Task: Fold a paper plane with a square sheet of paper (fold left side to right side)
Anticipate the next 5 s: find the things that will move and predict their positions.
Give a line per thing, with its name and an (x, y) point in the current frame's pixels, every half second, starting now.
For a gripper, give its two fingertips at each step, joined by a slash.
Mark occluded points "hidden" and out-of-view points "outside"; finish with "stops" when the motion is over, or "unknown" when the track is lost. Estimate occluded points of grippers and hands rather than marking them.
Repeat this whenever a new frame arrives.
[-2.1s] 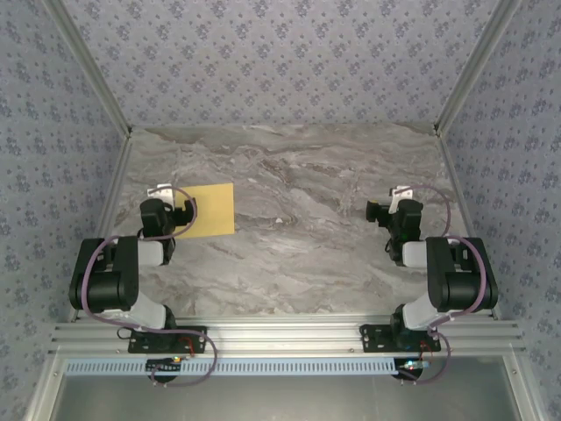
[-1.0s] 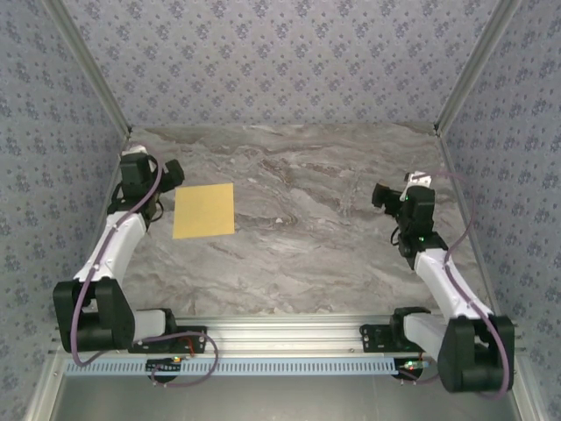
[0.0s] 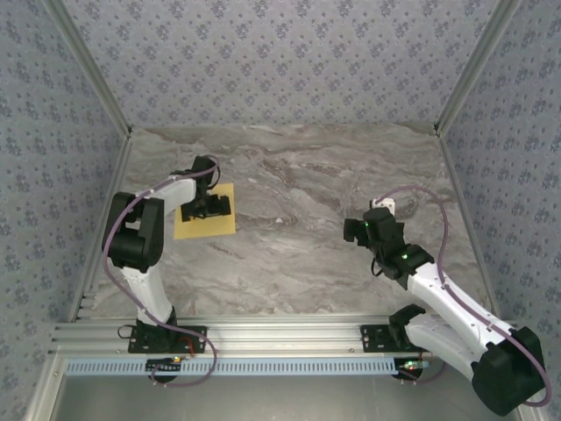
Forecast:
yellow paper sheet: (205, 210) (225, 220) (245, 229) (261, 237) (260, 237) (259, 236) (259, 230) (275, 210) (290, 190) (296, 191) (300, 198)
robot's left gripper: (196, 218)/(224, 214) (221, 226)/(250, 224) (251, 243)/(280, 242) (237, 246)/(262, 237) (235, 258)/(257, 249) (236, 258)/(254, 250) (231, 254)/(249, 245) (210, 220)/(225, 206) (230, 184)/(240, 180) (260, 178)/(263, 179) (267, 190)/(267, 190)
robot's right gripper: (351, 222)/(384, 225) (352, 225)/(384, 228) (349, 228)/(381, 230) (300, 210)/(330, 208) (268, 211)/(296, 207) (263, 219)/(287, 217) (259, 232)/(271, 230) (268, 222)/(274, 222) (294, 191)/(297, 190) (297, 193)/(298, 191) (311, 194)/(329, 194)

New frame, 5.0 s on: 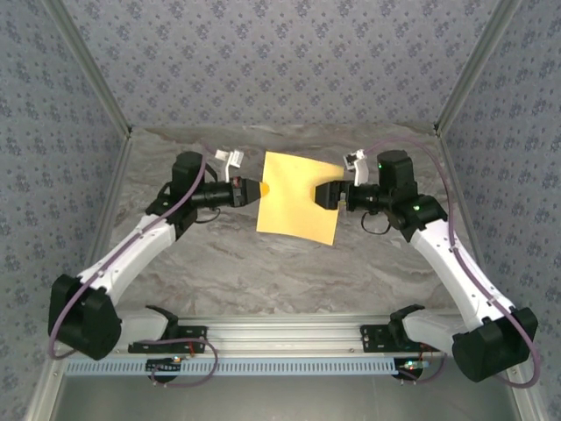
yellow paper sheet: (300, 198) (279, 232) (277, 229) (283, 229) (285, 229) (286, 230) (287, 231) stops
robot's left gripper: (267, 189)/(267, 189) (255, 223)/(255, 223) (255, 219)/(256, 219) (270, 219)/(280, 213) (279, 218)/(283, 215) (278, 219)/(281, 217) (265, 225)/(277, 220) (274, 231)/(283, 227) stops
robot's right gripper: (311, 194)/(328, 193) (313, 216)/(327, 221) (291, 226)/(296, 229) (291, 226)/(296, 229) (289, 208)/(297, 213) (284, 216)/(285, 217) (297, 227)/(298, 227) (298, 226)/(301, 227) (307, 211)/(320, 213) (312, 221)/(326, 223) (312, 221)/(326, 223)

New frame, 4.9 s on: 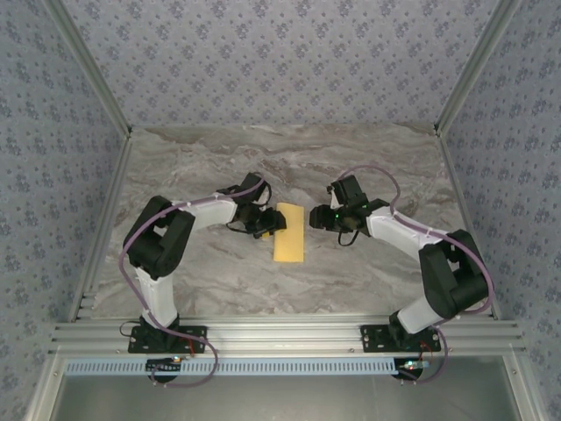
robot's left gripper: (272, 234)/(283, 230) (272, 234)/(283, 230) (272, 234)/(284, 230) (272, 235)/(283, 230) (272, 234)/(284, 230) (265, 223)/(278, 219) (287, 226)/(291, 225) (279, 238)/(283, 237) (266, 236)/(269, 235) (283, 228)/(286, 227) (281, 232)/(284, 230)
robot's right gripper: (312, 221)/(326, 223) (311, 222)/(325, 224) (309, 222)/(323, 224) (299, 229)/(301, 229) (298, 233)/(300, 233) (298, 233)/(300, 233) (298, 233)/(300, 233) (298, 233)/(300, 234) (297, 233)/(299, 233) (297, 233)/(299, 233) (296, 228)/(298, 228)

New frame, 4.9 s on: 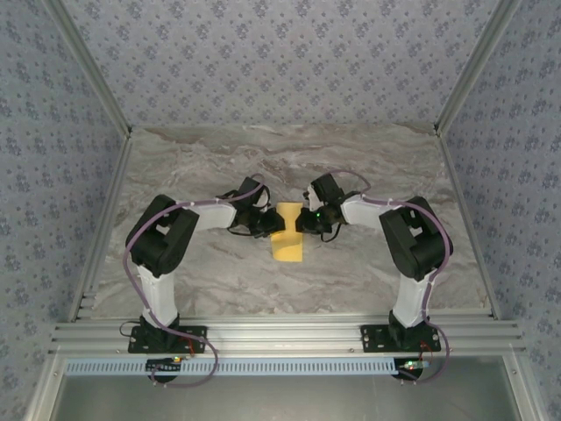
robot's left gripper: (281, 232)/(284, 230) (281, 232)/(283, 231) (280, 234)/(283, 233) (278, 249)/(280, 248) (270, 269)/(273, 268) (279, 235)/(281, 234) (280, 241)/(283, 241) (280, 242)/(283, 241) (280, 241)/(283, 240) (284, 231)/(289, 229) (280, 225)/(283, 224)
robot's right gripper: (297, 230)/(298, 230) (285, 208)/(287, 208) (286, 217)/(288, 217) (286, 218)/(288, 218) (286, 218)/(288, 218) (286, 218)/(288, 218) (286, 216)/(289, 217) (295, 217)/(299, 217) (294, 253)/(298, 253) stops

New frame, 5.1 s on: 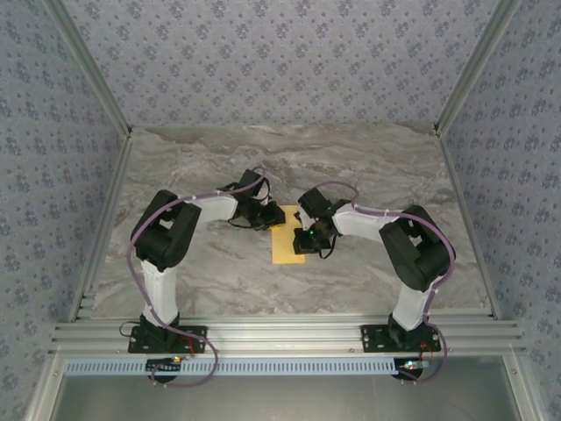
robot's left gripper: (280, 224)/(283, 223) (273, 205)/(277, 204) (262, 195)/(267, 193) (279, 215)/(284, 214) (277, 218)/(282, 216) (277, 218)/(282, 216) (274, 215)/(282, 213) (278, 233)/(293, 238) (288, 255)/(304, 265) (289, 249)/(307, 260) (292, 249)/(300, 255)
robot's right gripper: (298, 253)/(300, 253) (299, 253)/(300, 253) (297, 246)/(307, 246) (306, 232)/(321, 236) (302, 238)/(315, 243) (295, 242)/(307, 247) (292, 237)/(301, 242) (292, 223)/(298, 228) stops

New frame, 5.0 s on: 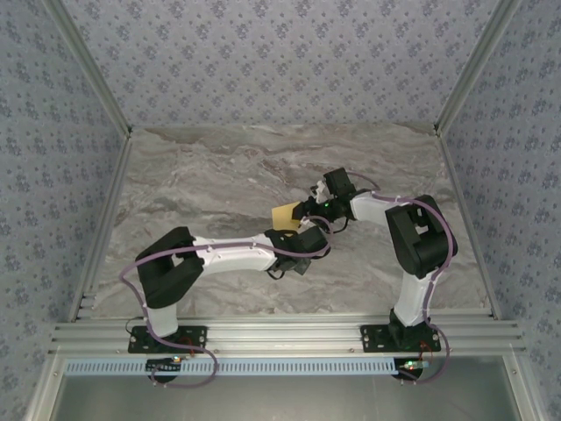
robot's left gripper: (292, 249)/(300, 255) (293, 249)/(302, 255) (297, 252)/(301, 255) (299, 253)/(299, 254) (292, 246)/(292, 246) (283, 241)/(283, 241) (276, 242)/(276, 242) stops
robot's right gripper: (290, 220)/(296, 226) (290, 221)/(296, 226) (290, 222)/(296, 227) (290, 220)/(297, 226) (301, 203)/(314, 212) (304, 238)/(307, 239) (304, 254)/(306, 255) stops

